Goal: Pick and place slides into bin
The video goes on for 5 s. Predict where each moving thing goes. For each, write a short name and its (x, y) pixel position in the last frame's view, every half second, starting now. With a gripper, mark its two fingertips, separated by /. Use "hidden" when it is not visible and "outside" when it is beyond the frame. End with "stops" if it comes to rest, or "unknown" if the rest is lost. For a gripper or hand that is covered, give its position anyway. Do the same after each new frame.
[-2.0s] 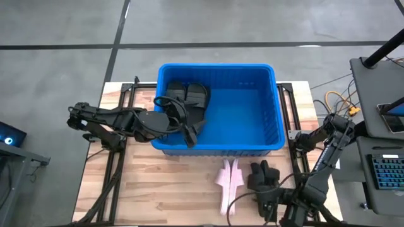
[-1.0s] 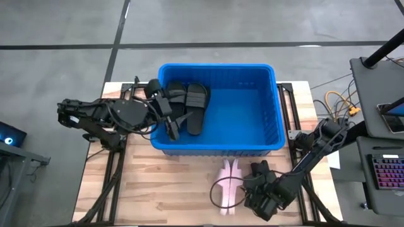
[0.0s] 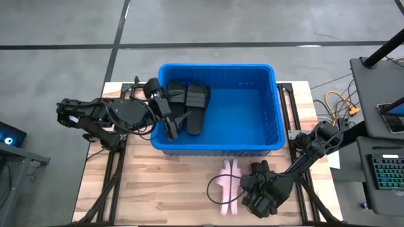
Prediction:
pink slide sandal: (236, 185) (240, 186) (241, 185) (237, 176) (232, 141) (230, 108) (229, 98) (226, 102) stops
robot's left gripper: (184, 92)/(191, 110) (184, 92)/(190, 109) (184, 92)/(190, 109) (177, 87)/(185, 105) (168, 81)/(176, 99) (161, 78)/(169, 95) (156, 71)/(166, 87) stops
robot's right gripper: (243, 184)/(244, 183) (245, 184)/(245, 184) (248, 181)/(248, 181) (245, 170)/(245, 170) (238, 133)/(238, 133) (237, 93)/(237, 93) (234, 85)/(234, 85) (228, 91)/(228, 91) (235, 91)/(235, 91) (231, 93)/(231, 93) (230, 95)/(230, 95)

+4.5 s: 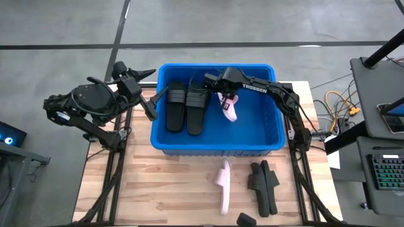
pink slide sandal: (227, 103) (224, 104) (221, 105) (218, 107) stops
robot's left gripper: (156, 70)/(168, 86) (156, 70)/(168, 86) (156, 70)/(168, 86) (158, 71)/(169, 87) (157, 72)/(168, 87) (161, 75)/(172, 91) (182, 91)/(190, 108) (210, 133)/(211, 150) (218, 170)/(220, 185) (217, 181)/(219, 196) (216, 175)/(219, 189)
robot's right gripper: (231, 93)/(231, 93) (230, 95)/(230, 95) (224, 96)/(226, 93) (220, 101)/(226, 94) (212, 87)/(217, 80) (228, 84)/(229, 74) (267, 117)/(265, 108) (270, 118)/(270, 113) (279, 114)/(278, 110) stops

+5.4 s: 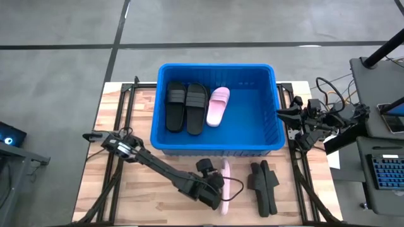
pink slide sandal: (224, 185) (221, 188) (219, 183) (224, 145) (226, 104) (226, 87) (227, 87) (228, 89) (231, 92) (240, 103) (239, 105)
robot's left gripper: (217, 169)/(220, 182) (218, 180)/(218, 181) (221, 173)/(221, 173) (224, 130)/(224, 130) (221, 89)/(221, 89) (220, 78)/(220, 78) (223, 86)/(223, 86) (226, 85)/(226, 85) (227, 85)/(227, 85) (235, 95)/(235, 95) (238, 96)/(238, 96)
robot's right gripper: (277, 115)/(277, 112) (277, 115)/(277, 112) (277, 115)/(277, 112) (278, 114)/(278, 112) (282, 111)/(281, 108) (291, 92)/(291, 91) (292, 89)/(292, 88) (292, 89)/(292, 88) (291, 93)/(291, 92) (290, 94)/(289, 93) (282, 104)/(284, 97)

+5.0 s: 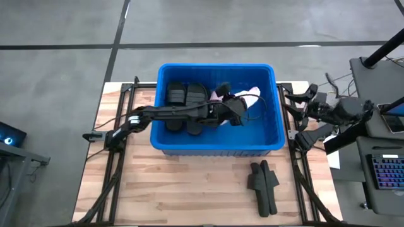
pink slide sandal: (239, 105) (242, 109) (244, 108) (248, 103) (251, 91) (254, 79) (252, 117) (248, 146) (243, 141) (241, 141) (239, 136)
robot's left gripper: (238, 96)/(238, 96) (244, 97)/(244, 97) (247, 97)/(247, 97) (248, 96)/(248, 96) (238, 81)/(239, 88) (204, 53)/(208, 67) (192, 54)/(195, 68) (222, 102)/(218, 115) (231, 119)/(226, 130) (243, 120)/(239, 131) (245, 123)/(245, 123)
robot's right gripper: (282, 104)/(284, 97) (273, 112)/(276, 99) (268, 110)/(271, 99) (262, 110)/(264, 102) (265, 99)/(266, 98) (266, 95)/(267, 93) (271, 127)/(271, 126) (266, 138)/(266, 137) (263, 136)/(262, 135) stops

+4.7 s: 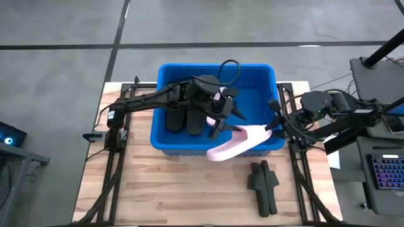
pink slide sandal: (241, 141) (238, 132) (227, 104) (224, 93) (224, 89) (223, 85) (223, 81) (227, 82) (232, 85) (230, 90) (224, 98)
robot's left gripper: (245, 120)/(242, 130) (243, 117)/(243, 117) (229, 89)/(229, 89) (219, 72)/(219, 72) (220, 71)/(220, 71) (221, 69)/(221, 69) (221, 69)/(221, 69) (222, 70)/(222, 70) (214, 58)/(220, 70) (186, 40)/(196, 53) (170, 40)/(181, 52)
robot's right gripper: (261, 137)/(260, 136) (259, 133)/(258, 130) (257, 109)/(259, 101) (256, 92)/(260, 85) (234, 88)/(241, 79) (226, 88)/(231, 79) (231, 77)/(237, 69) (234, 72)/(234, 72) (242, 72)/(242, 72) (234, 89)/(234, 89) (231, 95)/(231, 95)

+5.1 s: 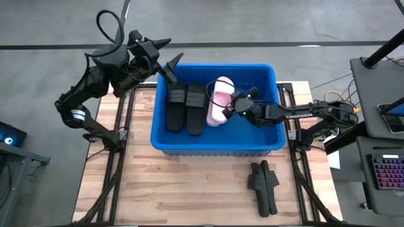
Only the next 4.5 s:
pink slide sandal: (222, 100) (222, 106) (221, 101) (215, 104) stops
robot's left gripper: (171, 40)/(182, 53) (176, 43)/(187, 56) (178, 45)/(188, 58) (178, 45)/(188, 58) (179, 47)/(189, 59) (180, 48)/(190, 60) (178, 49)/(187, 62) (188, 55)/(197, 68) (204, 73)/(208, 85) (213, 89)/(218, 97)
robot's right gripper: (230, 94)/(230, 94) (227, 96)/(227, 96) (227, 91)/(227, 91) (222, 96)/(222, 96) (217, 101)/(222, 98) (214, 103)/(222, 96) (227, 90)/(234, 81) (257, 108)/(256, 96) (281, 125)/(276, 111) (275, 149)/(273, 138)

